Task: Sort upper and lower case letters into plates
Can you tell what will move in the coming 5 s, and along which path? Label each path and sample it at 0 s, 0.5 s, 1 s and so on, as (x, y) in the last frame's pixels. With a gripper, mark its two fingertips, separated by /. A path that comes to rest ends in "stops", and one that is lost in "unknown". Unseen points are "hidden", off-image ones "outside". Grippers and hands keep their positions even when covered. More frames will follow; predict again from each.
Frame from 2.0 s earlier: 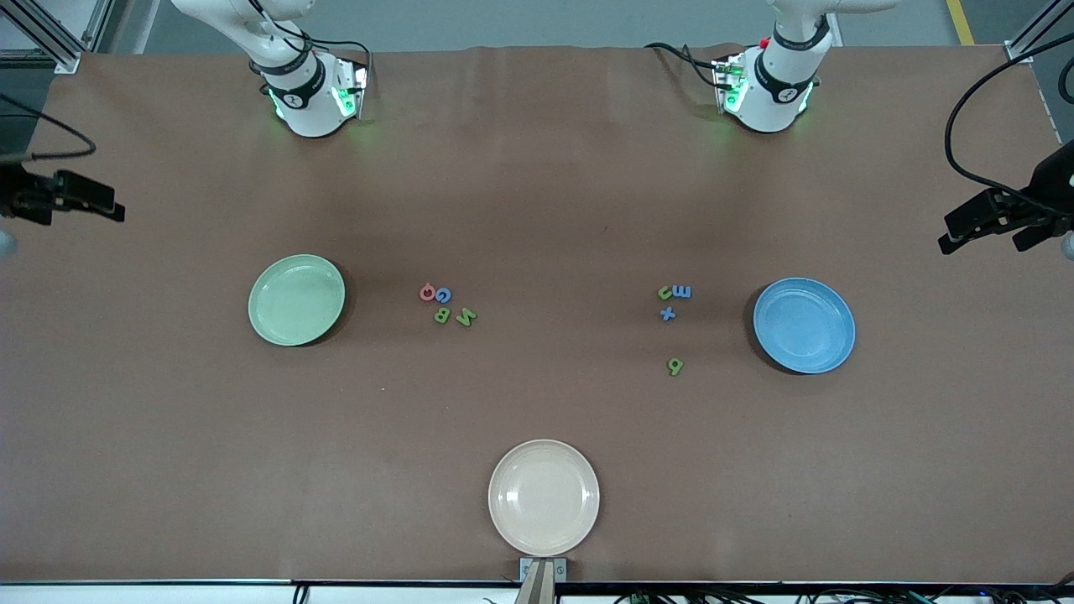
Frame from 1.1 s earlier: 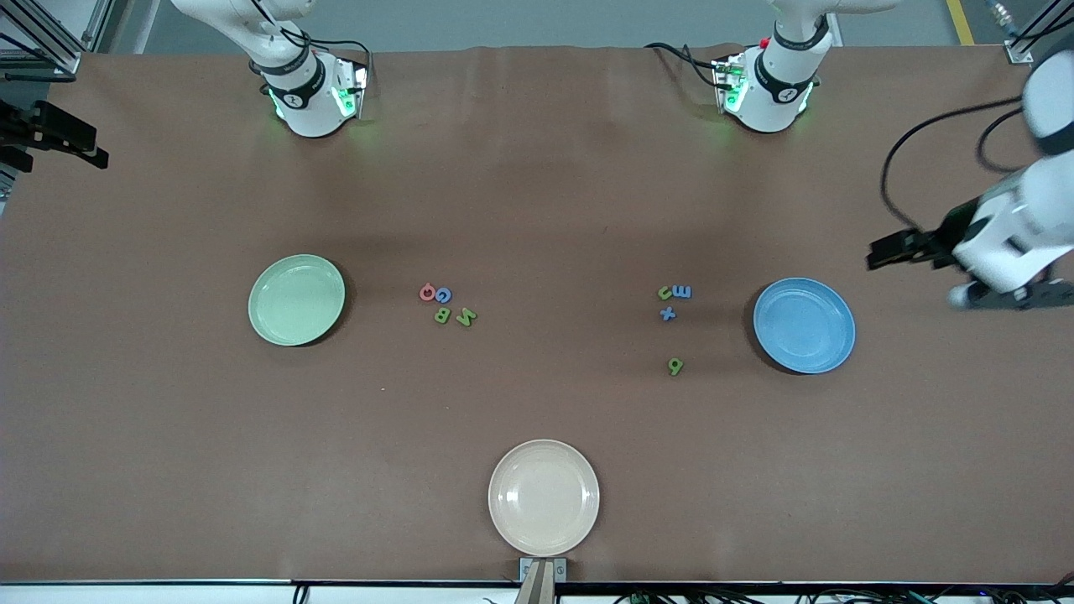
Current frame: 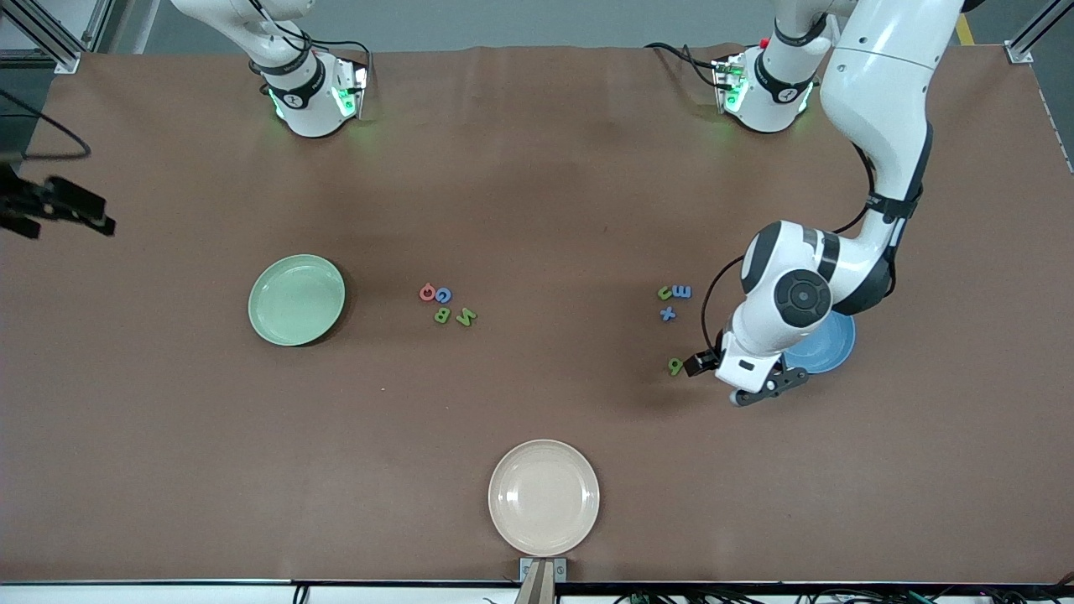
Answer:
green letter B: (441, 315) (441, 315) (441, 315) (441, 315) (441, 315) hidden (441, 315) (436, 316) (418, 319) hidden (294, 287)
robot's left gripper: (695, 370)/(736, 355) (675, 359)/(717, 365) (661, 356)/(698, 363) (663, 358)/(688, 363) (665, 365)/(684, 368) (667, 366)/(681, 368) (698, 350)/(713, 352) (800, 329)/(815, 331) (806, 329)/(820, 332) (797, 328)/(825, 334) (748, 326)/(795, 327)
robot's right gripper: (43, 233)/(112, 229) (161, 289)/(221, 293) (302, 313)/(349, 328) (383, 312)/(422, 327) (412, 318)/(445, 332) (427, 313)/(458, 326) (434, 311)/(461, 321) (440, 314)/(453, 319) (394, 318)/(406, 322) (313, 306)/(326, 308) (288, 292)/(300, 294)

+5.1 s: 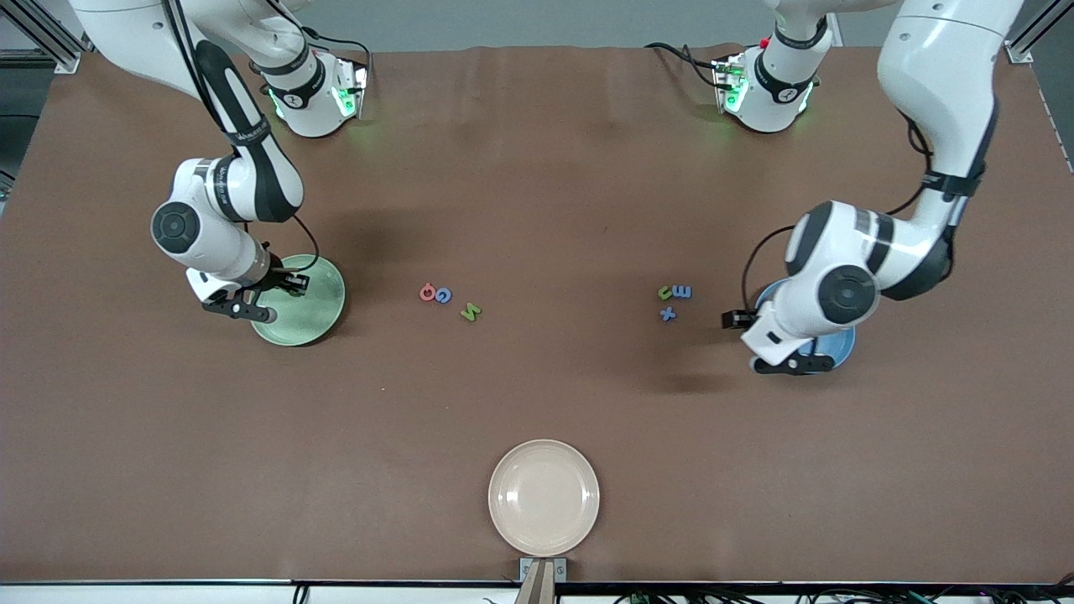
red letter Q: (426, 292) (426, 292) (426, 292) (426, 292) hidden hidden (426, 294) (417, 297) (347, 308) (312, 298) (321, 294)
robot's left gripper: (735, 325)/(782, 323) (663, 333)/(701, 313) (647, 334)/(683, 312) (649, 332)/(682, 312) (648, 327)/(676, 310) (650, 322)/(670, 310) (658, 319)/(668, 312) (683, 319)/(695, 313) (777, 303)/(790, 301) (803, 302)/(816, 302) (791, 308)/(804, 308)
robot's right gripper: (290, 289)/(301, 291) (282, 283)/(314, 289) (293, 295)/(334, 304) (348, 297)/(386, 310) (387, 303)/(423, 319) (404, 291)/(438, 307) (411, 281)/(441, 295) (416, 285)/(430, 292) (346, 304)/(361, 308) (298, 289)/(313, 292) (308, 283)/(329, 286)

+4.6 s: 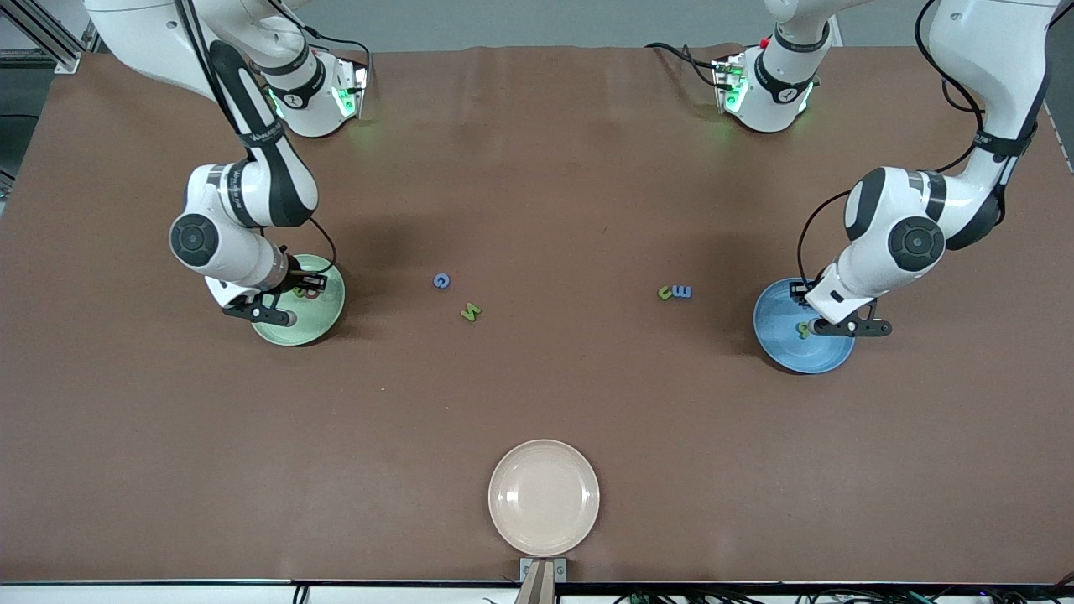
blue letter G: (441, 280) (441, 280) (441, 280) (441, 280) (441, 280) (441, 282) (438, 286) (354, 316) (313, 313) (295, 306) (297, 309)
robot's left gripper: (802, 303)/(815, 303) (789, 308)/(802, 309) (787, 311)/(816, 313) (735, 305)/(778, 290) (707, 305)/(725, 266) (688, 311)/(690, 269) (685, 313)/(684, 273) (679, 313)/(680, 277) (677, 306)/(678, 278) (677, 303)/(677, 285) (678, 302)/(678, 290)
robot's right gripper: (305, 285)/(320, 288) (304, 282)/(332, 287) (333, 278)/(372, 290) (400, 268)/(438, 282) (416, 271)/(450, 283) (430, 274)/(457, 283) (439, 279)/(453, 284) (364, 310)/(379, 314) (281, 317)/(297, 318) (285, 301)/(300, 302) (267, 304)/(304, 306)

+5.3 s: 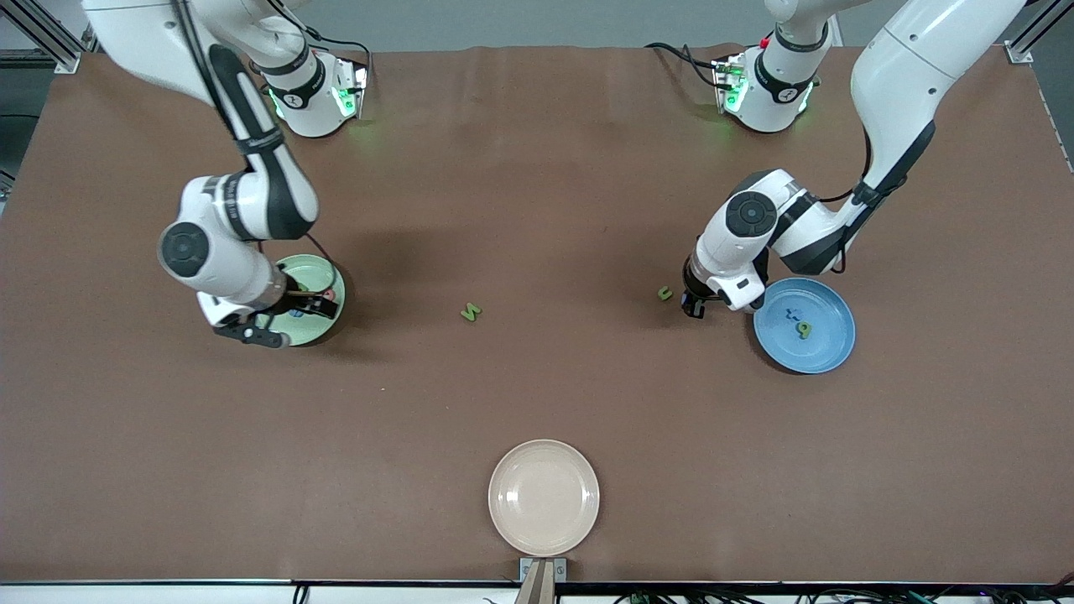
green letter N: (470, 312) (470, 312) (467, 313) (460, 316) (454, 318) (408, 321) (349, 315) (294, 304) (278, 319) stops
robot's left gripper: (687, 307)/(688, 296) (734, 314)/(741, 304) (798, 319)/(810, 313) (820, 316)/(833, 313) (814, 323)/(837, 318) (782, 321)/(826, 310) (691, 307)/(724, 279) (655, 309)/(684, 280) (653, 305)/(681, 278) stops
robot's right gripper: (290, 305)/(331, 314) (382, 285)/(421, 302) (446, 287)/(481, 306) (464, 301)/(490, 316) (476, 308)/(479, 310) (421, 310)/(425, 312) (326, 306)/(330, 307) (291, 288)/(295, 289) (277, 285)/(278, 285) (267, 290)/(284, 291) (205, 308)/(254, 309)

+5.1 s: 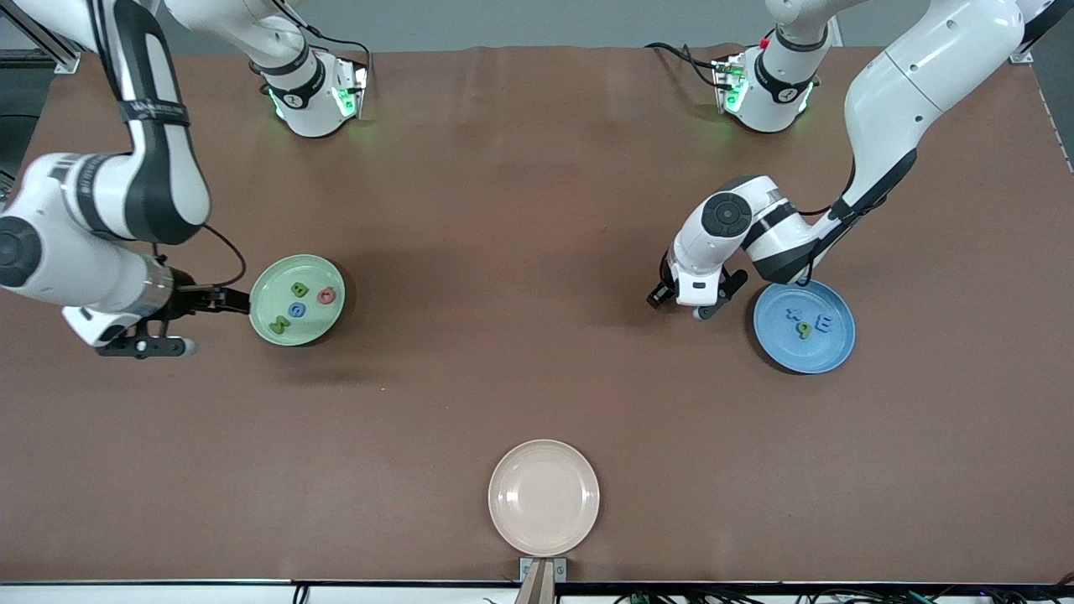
robot's left gripper: (656, 302)/(675, 284) (658, 299)/(667, 289) (670, 312)/(678, 304) (753, 319)/(765, 312) (793, 324)/(806, 319) (773, 330)/(785, 325) (775, 338)/(805, 326) (783, 339)/(824, 321) (781, 329)/(825, 316) (773, 321)/(818, 310) (838, 311)/(887, 302)
robot's right gripper: (194, 310)/(245, 309) (76, 289)/(138, 288) (48, 289)/(113, 289) (65, 274)/(128, 273) (66, 274)/(128, 273) (71, 277)/(132, 274) (70, 257)/(135, 254) (53, 203)/(121, 200) (63, 177)/(128, 174) (47, 170)/(115, 166) (41, 164)/(111, 160)

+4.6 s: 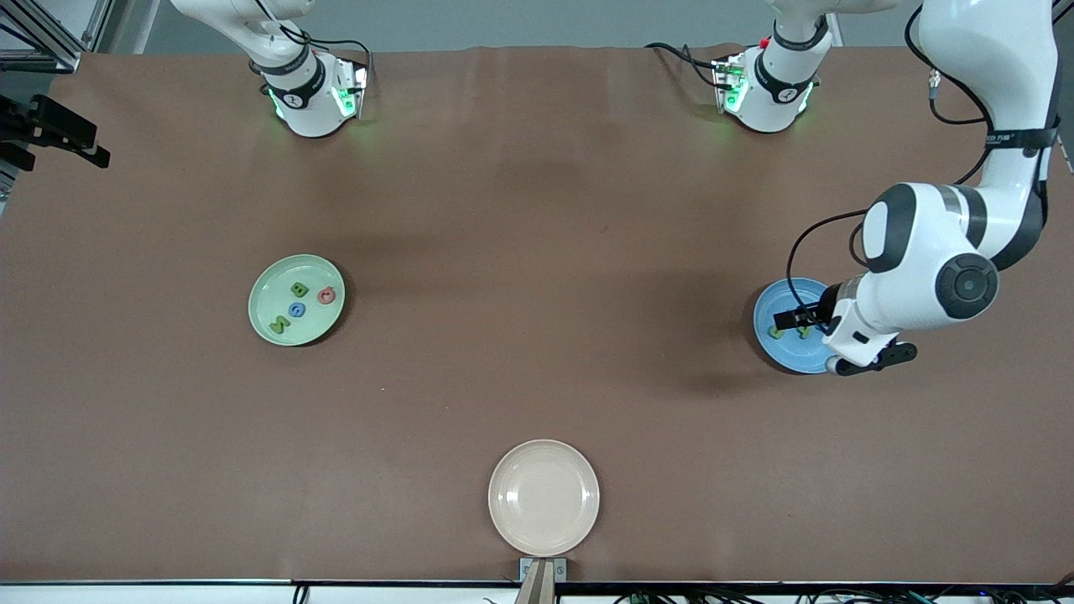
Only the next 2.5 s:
robot's left gripper: (780, 322)/(825, 311) (858, 296)/(910, 289) (892, 247)/(952, 241) (926, 227)/(994, 220) (935, 226)/(1006, 222) (935, 231)/(1006, 227)
robot's right gripper: (38, 165)/(107, 162) (40, 164)/(110, 160) (40, 164)/(110, 160) (29, 150)/(102, 145) stops

